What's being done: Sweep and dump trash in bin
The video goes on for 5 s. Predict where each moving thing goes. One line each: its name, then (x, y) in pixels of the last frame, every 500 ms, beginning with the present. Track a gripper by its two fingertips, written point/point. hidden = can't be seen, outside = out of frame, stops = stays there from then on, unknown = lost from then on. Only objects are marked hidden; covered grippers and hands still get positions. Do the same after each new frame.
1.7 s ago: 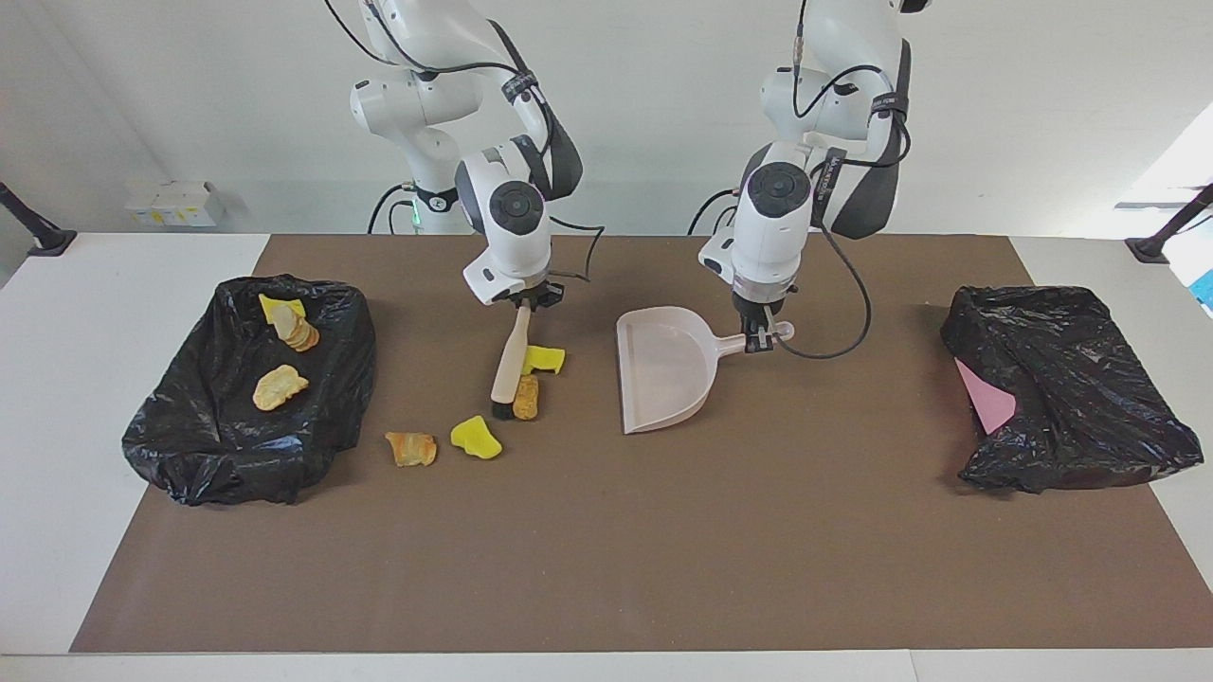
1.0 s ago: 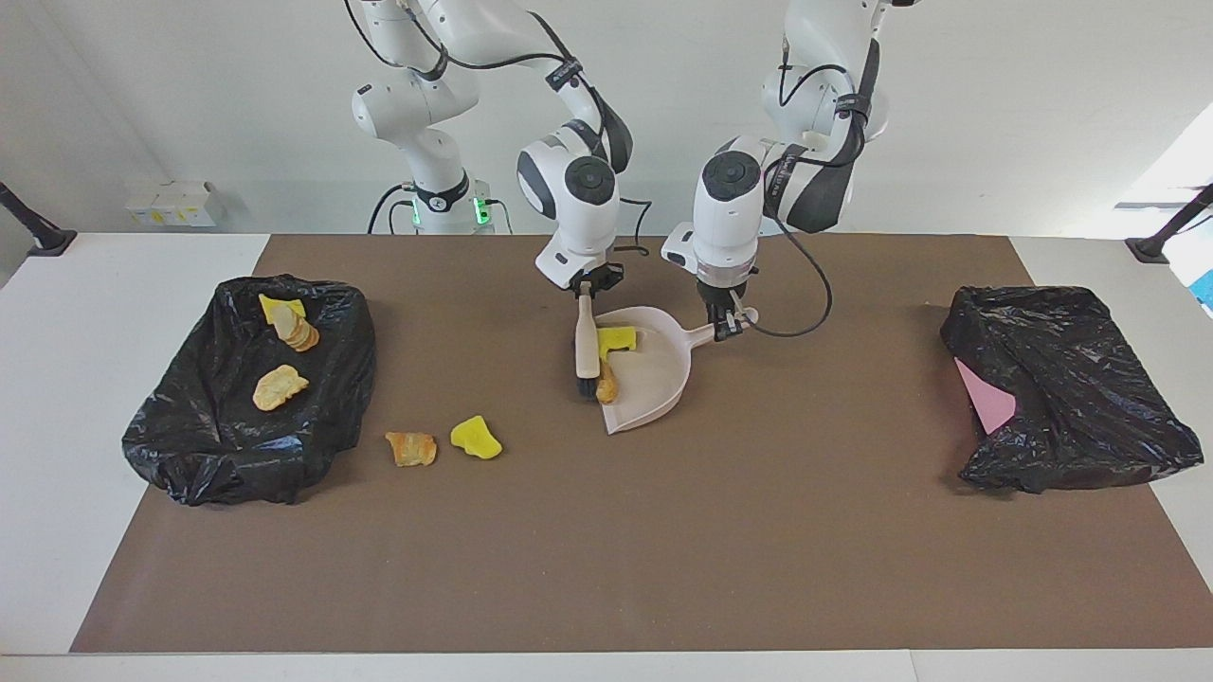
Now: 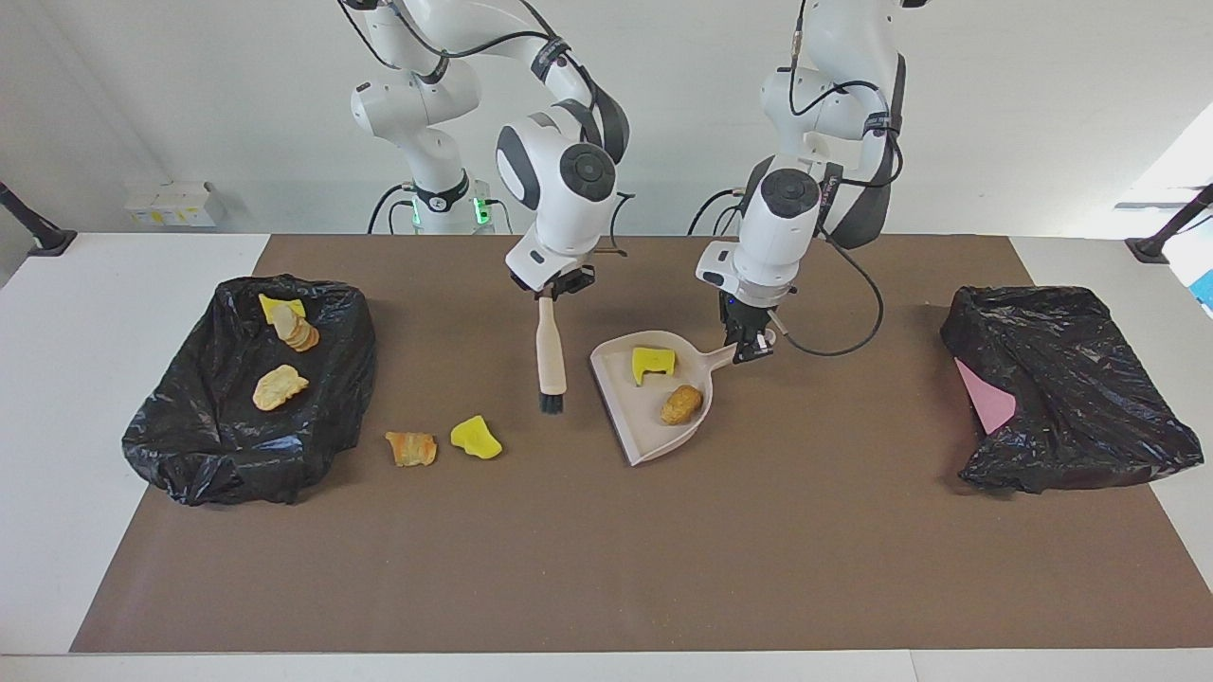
beige hand brush: (550, 350) (477, 382) (386, 416) (384, 423) (406, 425) (454, 415) (536, 389) (594, 352) (599, 332) (593, 316) (605, 273)
pale pink dustpan: (656, 390) (659, 394) (650, 390) (646, 383) (646, 383) (646, 383) (646, 383) (646, 383) (670, 390) (699, 400) (791, 391)
notched yellow sponge piece: (652, 362) (655, 365) (647, 361) (643, 354) (643, 354) (643, 354) (645, 354) (656, 353) (679, 362) (706, 375) (797, 363)
brown bread nugget: (680, 405) (685, 407) (677, 403) (673, 396) (673, 396) (673, 396) (673, 396) (673, 398) (696, 406) (724, 417) (818, 413)
yellow sponge chunk: (476, 438) (476, 438) (476, 438) (476, 438) (480, 438) (512, 435) (582, 418) (644, 387) (673, 393) (693, 408) (782, 399)
striped croissant piece: (411, 447) (411, 447) (411, 447) (413, 446) (426, 441) (471, 428) (557, 398) (623, 361) (648, 366) (664, 380) (749, 365)
robot's left gripper: (729, 349)/(737, 362) (730, 352)/(739, 365) (718, 341)/(726, 355) (715, 336)/(723, 349) (715, 336)/(723, 349) (715, 336)/(723, 349) (716, 336)/(724, 349) (717, 338)/(724, 350) (735, 347)/(743, 360) (795, 360)/(804, 374) (876, 351)/(886, 366)
robot's right gripper: (523, 301)/(537, 302) (438, 332)/(453, 335) (379, 345)/(395, 348) (380, 355)/(395, 357) (402, 356)/(417, 355) (480, 343)/(494, 340) (546, 316)/(558, 311) (563, 291)/(576, 286) (566, 276)/(579, 273) (586, 246)/(598, 247) (601, 218)/(613, 218)

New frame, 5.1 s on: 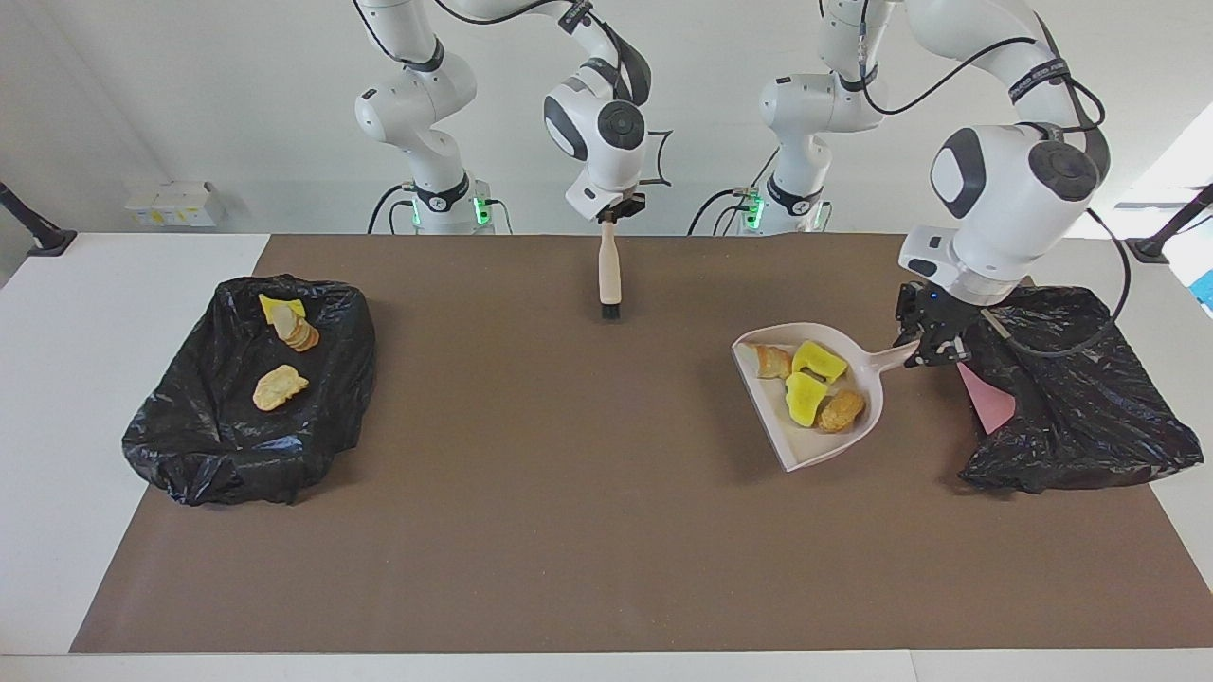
pale pink dustpan: (813, 388) (883, 373) (1000, 342) (1089, 337) (1128, 327) (1143, 325) (1157, 326) (1156, 319) (1142, 315) (1064, 335) (917, 359)
notched yellow sponge piece: (819, 360) (887, 349) (1002, 321) (1093, 313) (1125, 302) (1128, 302) (1121, 313) (1085, 323) (1042, 334) (1042, 335) hidden
brown bread nugget: (840, 411) (909, 398) (1028, 365) (1118, 357) (1125, 351) (1104, 368) (1068, 415) stops
yellow sponge chunk: (804, 396) (873, 383) (988, 350) (1076, 346) (1093, 338) (1083, 340) (1062, 353) (1055, 350) (1046, 349) (1046, 349) hidden
striped croissant piece: (770, 360) (839, 347) (951, 317) (1032, 314) (1050, 312) (1027, 328) (1005, 347) (1006, 349) (1006, 349) (1006, 349) hidden
robot's left gripper: (896, 349)/(906, 364) (996, 335)/(1006, 351) (1107, 305)/(1120, 319) (1207, 294)/outside outside outside outside outside outside (1066, 257)/(1088, 268) (916, 268)/(938, 274)
robot's right gripper: (601, 220)/(613, 220) (601, 226)/(613, 226) (596, 228)/(620, 228) (593, 231)/(628, 232) (529, 217)/(573, 217) (402, 213)/(462, 209) (333, 194)/(403, 198) (298, 213)/(369, 220) stops

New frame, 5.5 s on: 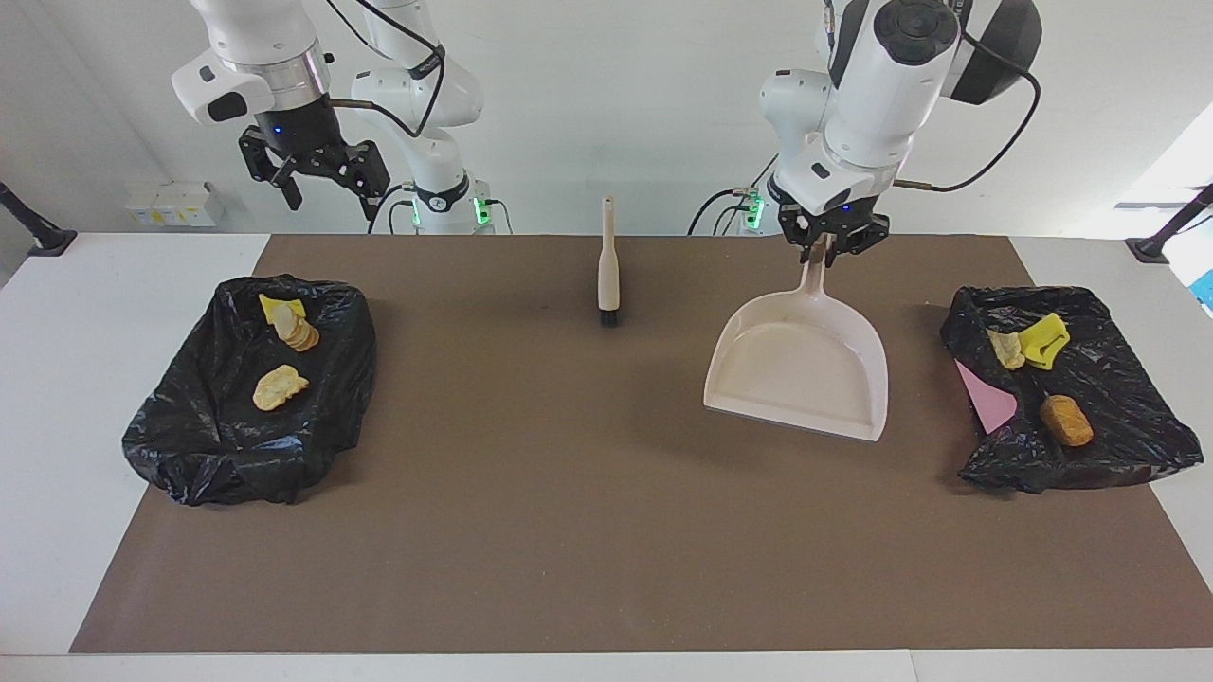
pale pink dustpan: (798, 360) (734, 364) (651, 399) (609, 426) stops
robot's left gripper: (806, 258)/(827, 262) (719, 274)/(739, 277) (645, 311)/(663, 313) (602, 349)/(619, 350) (595, 347)/(640, 350) (671, 372)/(725, 367) (779, 384)/(835, 383) (862, 369)/(921, 371) (906, 348)/(966, 350) (924, 298)/(989, 304) (932, 265)/(995, 270)

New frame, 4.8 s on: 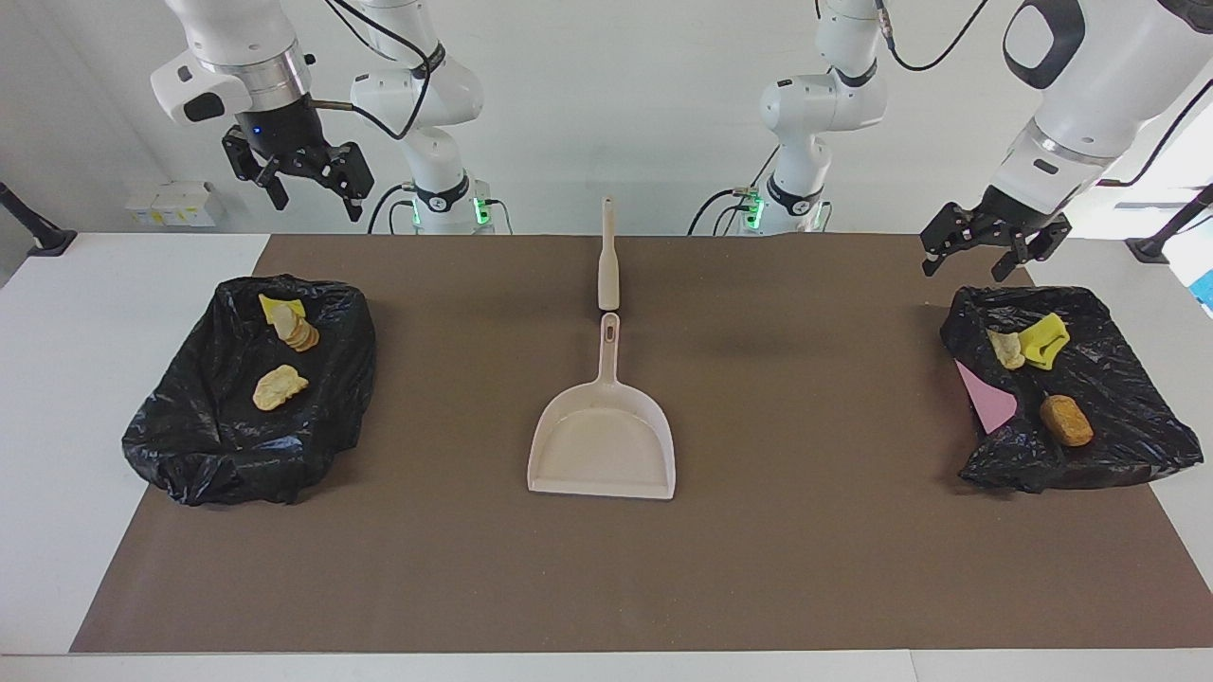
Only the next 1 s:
robot's left gripper: (931, 271)/(996, 276) (937, 251)/(1001, 255) (938, 247)/(1003, 251)

